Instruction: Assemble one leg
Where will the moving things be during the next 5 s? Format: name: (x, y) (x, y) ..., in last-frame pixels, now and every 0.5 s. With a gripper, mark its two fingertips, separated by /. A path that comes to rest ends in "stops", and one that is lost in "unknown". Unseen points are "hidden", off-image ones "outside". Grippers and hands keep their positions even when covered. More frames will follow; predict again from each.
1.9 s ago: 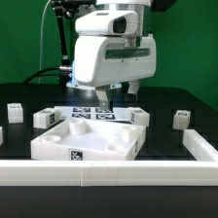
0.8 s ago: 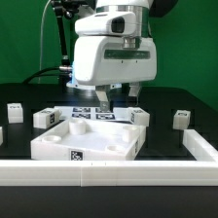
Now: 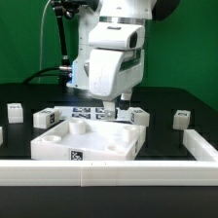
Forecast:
white square tabletop: (91, 141) (91, 141) (89, 142) (88, 142) (88, 143) (97, 145) (108, 146) (129, 146) (143, 146) (151, 146) (151, 146)
gripper: (112, 119)/(123, 111) (108, 132)/(118, 122) (109, 137)/(118, 128) (114, 133)/(114, 132) (113, 133)/(114, 132) (111, 133)/(111, 132) (113, 134)/(113, 133) (140, 135)/(140, 134) (151, 135)/(150, 134) (153, 140)/(147, 130) (154, 141)/(147, 128)

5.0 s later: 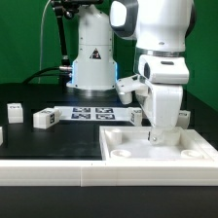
gripper: (154, 141)/(147, 128) (160, 116)/(156, 107) (156, 116)/(160, 108) (155, 114)/(175, 109) (157, 113)/(185, 110) (167, 112)/(199, 112) (165, 111)/(196, 113) (158, 112)/(189, 113) (162, 108)/(192, 111) (168, 114)/(197, 117) (167, 119)/(195, 122)

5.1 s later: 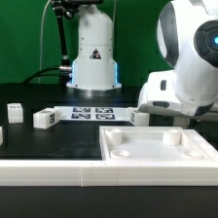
white table leg with tags: (182, 119) (180, 118) (178, 110) (176, 89) (174, 88) (180, 85) (188, 88) (193, 90) (199, 95) (194, 124) (196, 131)
gripper: (169, 119)/(193, 122) (175, 120)/(188, 121) (172, 107)/(185, 107) (172, 88)/(186, 89) (167, 83)/(182, 82) (173, 81)/(189, 80) (185, 75)/(201, 74) (187, 78)/(203, 76) (191, 84)/(209, 83) (186, 110)/(204, 109) (187, 118)/(204, 116)

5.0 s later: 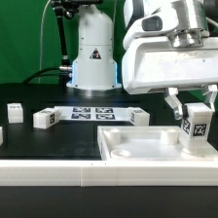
gripper: (187, 118)/(204, 116) (186, 120)/(203, 118) (176, 121)/(213, 118) (190, 104)/outside (181, 112)/outside (175, 115)/(213, 110) (179, 118)/(213, 113) (188, 117)/(205, 114) (188, 116)/(208, 116) (189, 114)/(207, 118) (187, 114)/(209, 120)

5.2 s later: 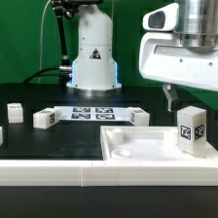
white table leg with tags: (192, 134) (192, 134) (192, 134) (192, 134) (193, 134) (195, 134) stops
gripper: (181, 113)/(215, 121) (178, 115)/outside (176, 118)/outside (177, 121)/(215, 117) (188, 120)/(206, 118) (191, 118)/(211, 119) (193, 116)/(211, 120) (192, 116)/(210, 121) (180, 115)/outside (178, 117)/outside (178, 119)/outside

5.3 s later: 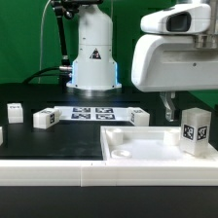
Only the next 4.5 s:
white table leg with tags: (196, 134) (196, 134) (196, 134) (199, 134) (199, 135) (199, 135) (196, 135) (195, 135) (195, 135) (190, 135)
gripper: (178, 120)/(216, 117) (179, 121)/(214, 116) (179, 120)/(216, 117) (191, 118)/outside (196, 117)/(215, 121) (196, 117)/(214, 121) (183, 116)/outside (181, 118)/outside (178, 122)/(215, 120) (186, 122)/(207, 120)

